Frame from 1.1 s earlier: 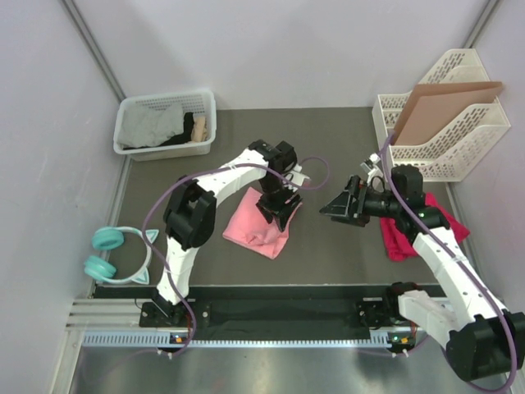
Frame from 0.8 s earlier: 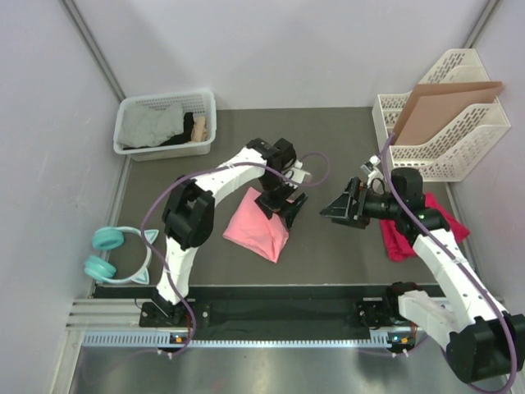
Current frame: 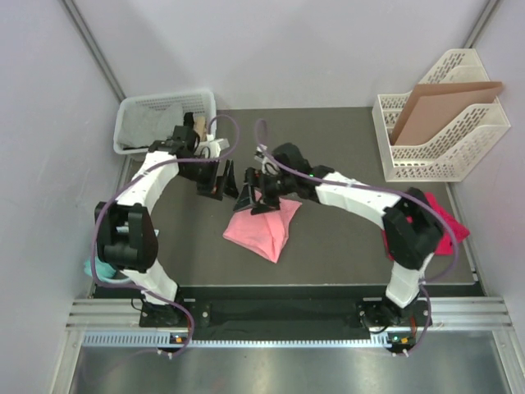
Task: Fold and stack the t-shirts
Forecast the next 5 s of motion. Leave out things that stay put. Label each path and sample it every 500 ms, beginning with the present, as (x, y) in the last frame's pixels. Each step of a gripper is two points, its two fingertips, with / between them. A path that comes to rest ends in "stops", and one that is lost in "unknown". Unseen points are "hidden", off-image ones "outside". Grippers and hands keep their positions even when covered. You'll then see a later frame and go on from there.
robot's left gripper: (223, 198)/(240, 198) (197, 192)/(211, 188) (197, 193)/(209, 190) (213, 195)/(226, 196) (242, 207)/(252, 203) (247, 221)/(257, 217) (240, 239)/(253, 238) (240, 239)/(253, 238) (239, 239)/(252, 239) (239, 240)/(252, 239) (231, 217)/(243, 220)
robot's right gripper: (234, 211)/(250, 213) (239, 220)/(260, 218) (261, 222)/(282, 220) (267, 216)/(289, 216) (251, 214)/(270, 217) (270, 218)/(290, 220) (279, 212)/(300, 215) (293, 229)/(311, 238) (265, 227)/(280, 238) (253, 227)/(263, 236) (267, 232)/(268, 233)

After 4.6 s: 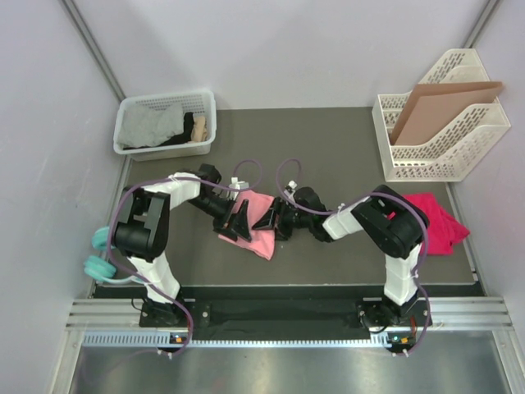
pink t-shirt: (251, 224) (274, 216) (349, 202) (400, 199) (415, 211) (414, 222) (417, 224) stops
robot's left gripper: (239, 240)/(251, 240) (220, 194)/(232, 200) (198, 185)/(212, 192) (197, 185)/(212, 193) (195, 185)/(210, 193) (193, 180)/(209, 190) (192, 175)/(208, 184) (191, 170)/(208, 180) (190, 170)/(206, 180) (190, 179)/(206, 189) (186, 189)/(206, 196)
robot's right gripper: (253, 228)/(261, 235) (278, 227)/(279, 227) (352, 189)/(353, 189) (399, 196)/(399, 197) (422, 193)/(423, 194) (413, 213)/(433, 238) (393, 216)/(411, 241) (395, 202)/(410, 229) (390, 196)/(401, 222) (389, 185)/(400, 210) (344, 161)/(365, 170)

